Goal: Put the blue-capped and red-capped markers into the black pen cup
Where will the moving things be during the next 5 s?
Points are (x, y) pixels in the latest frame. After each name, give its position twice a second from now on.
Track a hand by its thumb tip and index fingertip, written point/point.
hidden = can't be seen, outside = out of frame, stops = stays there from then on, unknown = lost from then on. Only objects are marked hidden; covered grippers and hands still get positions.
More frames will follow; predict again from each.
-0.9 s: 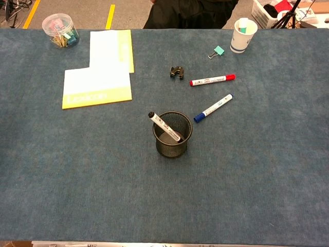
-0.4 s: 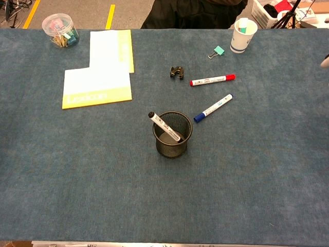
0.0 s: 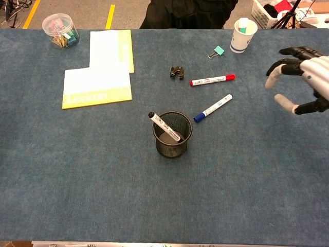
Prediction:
blue-capped marker: (213, 108) (213, 108) (213, 108) (213, 108) (215, 109) (216, 108) (211, 92) (172, 95) (165, 120) (166, 136) (166, 135)
five-fingered robot hand: (276, 97)/(267, 86) (230, 110)/(222, 97) (207, 118)/(200, 109) (204, 120)/(197, 112) (206, 120)/(202, 114) (207, 118)/(203, 112) (200, 100)/(196, 92) (172, 96)/(168, 85) (165, 120)/(159, 110) (177, 124)/(157, 72) (209, 80)/(206, 68)

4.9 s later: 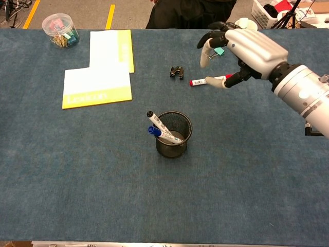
red-capped marker: (212, 80) (212, 80) (212, 80) (212, 80) (212, 80) (213, 80) (209, 76) (194, 73) (173, 94) (170, 110) (166, 120)
five-fingered robot hand: (207, 79)/(203, 66) (221, 81)/(218, 72) (210, 83)/(208, 75) (202, 84)/(199, 77) (202, 85)/(199, 78) (202, 85)/(199, 79) (199, 80)/(197, 74) (187, 73)/(185, 64) (172, 91)/(169, 79) (169, 107)/(165, 95) (170, 105)/(153, 74)

